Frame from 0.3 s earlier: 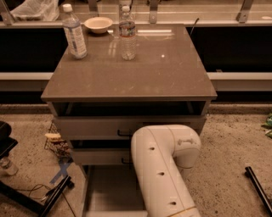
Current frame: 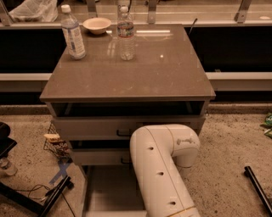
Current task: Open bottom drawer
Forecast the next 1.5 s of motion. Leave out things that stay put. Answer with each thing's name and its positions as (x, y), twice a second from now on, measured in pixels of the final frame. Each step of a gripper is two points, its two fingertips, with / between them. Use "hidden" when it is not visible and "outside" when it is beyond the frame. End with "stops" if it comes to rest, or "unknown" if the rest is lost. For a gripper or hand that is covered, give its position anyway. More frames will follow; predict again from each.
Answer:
robot gripper: (150, 213)/(166, 213) (148, 213)/(164, 213) (146, 213)/(162, 213) (144, 213)/(161, 213)

